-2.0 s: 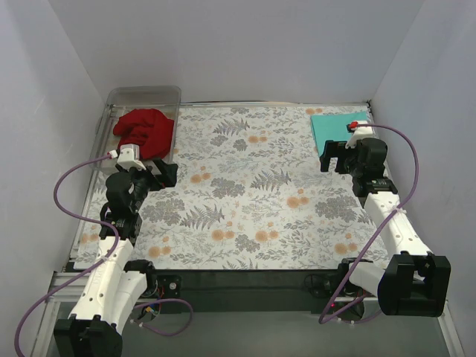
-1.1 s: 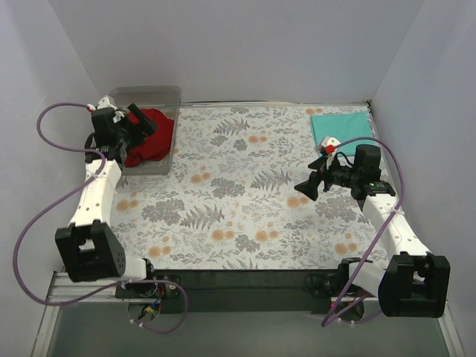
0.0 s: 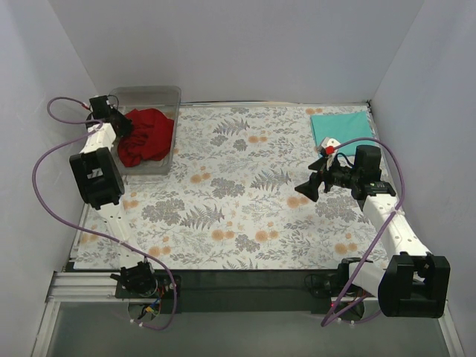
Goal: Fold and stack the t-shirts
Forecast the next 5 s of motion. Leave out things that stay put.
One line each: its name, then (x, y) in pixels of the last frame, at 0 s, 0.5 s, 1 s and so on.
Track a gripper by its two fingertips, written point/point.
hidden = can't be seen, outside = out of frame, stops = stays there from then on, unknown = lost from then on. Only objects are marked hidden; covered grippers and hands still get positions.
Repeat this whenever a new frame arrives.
red t-shirt: (146, 136) (139, 113) (167, 71) (206, 124) (226, 174) (231, 194) (230, 195) (230, 195) (232, 192) (264, 193) (264, 193)
robot's left gripper: (134, 121)/(134, 121) (117, 42)/(117, 42) outside outside (229, 54)/(229, 54) (208, 127)/(215, 113) (173, 153)/(181, 139) (172, 172)/(176, 157) (168, 181)/(170, 165) (201, 193)/(205, 178) (221, 209)/(226, 197)
robot's right gripper: (296, 185)/(308, 167) (296, 186)/(308, 168) (296, 187)/(308, 169) (295, 187)/(308, 170) (297, 188)/(310, 171) (285, 204)/(291, 184) (257, 250)/(252, 230) (239, 248)/(240, 237) (243, 230)/(243, 230) (318, 183)/(318, 183) (333, 196)/(333, 196)

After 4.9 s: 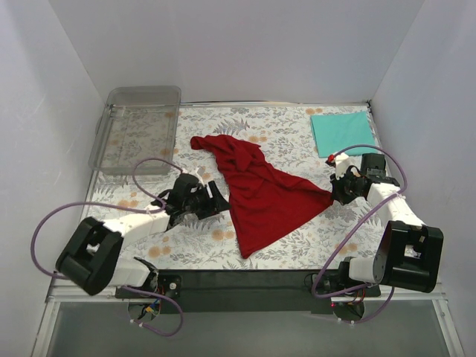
red t-shirt: (264, 193) (265, 193) (258, 203) (273, 207) (273, 207) (271, 196) (268, 189) (261, 199) (256, 205) stops
robot's left gripper: (226, 212)/(231, 201) (246, 211)/(246, 211) (242, 225)/(243, 225) (230, 204)/(246, 192) (237, 188)/(252, 182) (248, 183)/(248, 183) (220, 150)/(220, 150) (209, 155)/(209, 155) (213, 227)/(217, 218) (208, 201)/(219, 189) (219, 204)/(229, 206)
robot's right gripper: (332, 196)/(332, 196) (331, 195)/(331, 195) (338, 178)/(338, 178) (351, 185)/(351, 185) (346, 186)/(346, 186) (345, 185)/(345, 185) (350, 162)/(350, 162) (344, 151)/(344, 151) (335, 198)/(335, 198) (332, 202)/(332, 202) (329, 202)/(329, 202)

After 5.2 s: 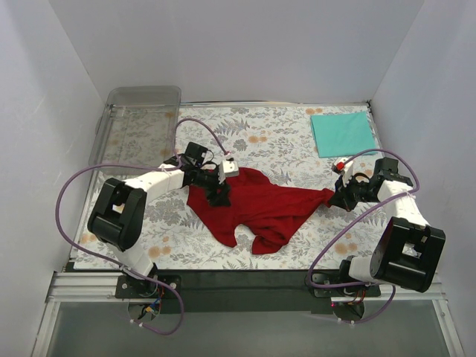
red t-shirt: (256, 205) (256, 205) (257, 205) (257, 205) (257, 206) (257, 206) (257, 206) (257, 206) (257, 206) (261, 191) (268, 167)
robot's left gripper: (228, 202)/(234, 207) (231, 211)/(231, 211) (230, 207)/(230, 207) (228, 205)/(228, 205) (228, 213)/(230, 213) (229, 213)/(231, 214) (227, 208)/(230, 209) (229, 208)/(230, 208) (226, 202)/(227, 202) (225, 202)/(225, 202) (190, 127)/(190, 127)
robot's right gripper: (328, 201)/(328, 201) (328, 201)/(328, 201) (329, 198)/(329, 198) (333, 188)/(333, 188) (329, 194)/(329, 194) (328, 195)/(328, 195) (328, 195)/(328, 195) (327, 195)/(327, 195) (327, 195)/(327, 195) (327, 196)/(327, 196) (356, 132)/(356, 132)

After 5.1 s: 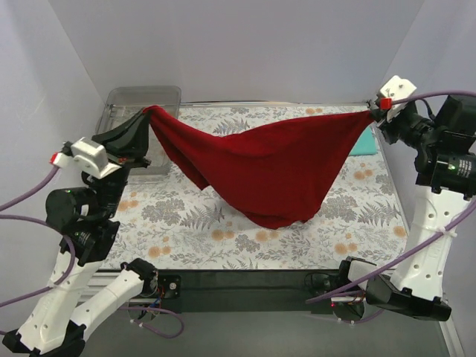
red t-shirt: (269, 162) (233, 150) (274, 166) (270, 180) (267, 194) (268, 196) (275, 186) stops
robot's left gripper: (161, 111)/(161, 111) (86, 102)/(86, 102) (67, 90)/(67, 90) (183, 74)/(183, 74) (209, 109)/(209, 109) (214, 96)/(214, 96) (217, 84)/(217, 84) (212, 96)/(225, 84) (205, 176)/(210, 159) (203, 225)/(208, 208) (207, 239)/(211, 228)
robot's right gripper: (371, 110)/(371, 110) (446, 58)/(446, 58) outside (380, 103)/(380, 103) (344, 135)/(344, 135) (351, 123)/(351, 123) (355, 109)/(355, 109) (345, 121)/(367, 115) (355, 214)/(372, 206) (359, 226)/(374, 221) (357, 225)/(369, 221)

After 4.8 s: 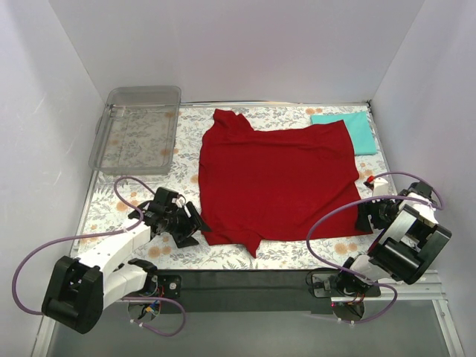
red t-shirt: (277, 184) (277, 184) (277, 184) (277, 184) (277, 192) (277, 200) stops
robot's left gripper: (205, 240)/(210, 225) (209, 231)/(209, 231) (205, 227)/(205, 227) (204, 217)/(204, 217) (198, 231)/(198, 231) (195, 235)/(201, 213) (216, 163)/(223, 146) (213, 131)/(217, 117) stops
robot's right gripper: (357, 226)/(370, 222) (357, 225)/(369, 221) (359, 229)/(370, 225) (369, 232)/(369, 232) (376, 247)/(376, 247) (373, 240)/(390, 232) (356, 175)/(365, 172) (345, 130)/(353, 128) (343, 131)/(350, 130) stops

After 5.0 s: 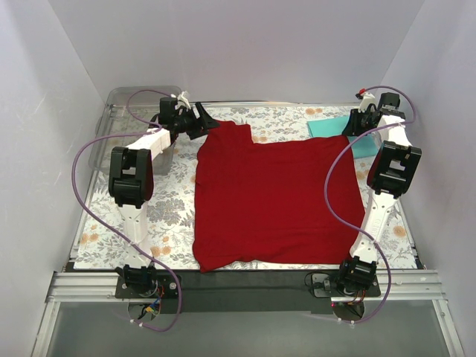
robot's left gripper: (215, 132)/(219, 118) (215, 133)/(219, 120) (215, 129)/(219, 116) (216, 127)/(220, 115) (216, 128)/(220, 115) (216, 128)/(220, 115) (216, 129)/(220, 116) (216, 129)/(220, 116) (216, 125)/(219, 114) (218, 117)/(222, 109) (215, 118)/(220, 110)
robot's right gripper: (344, 132)/(347, 132) (345, 132)/(346, 132) (343, 130)/(343, 130) (345, 122)/(345, 122) (344, 128)/(349, 128) (342, 134)/(347, 134) (344, 133)/(344, 133) (346, 127)/(346, 127) (343, 131)/(343, 131) (341, 133)/(341, 133) (340, 134)/(340, 134)

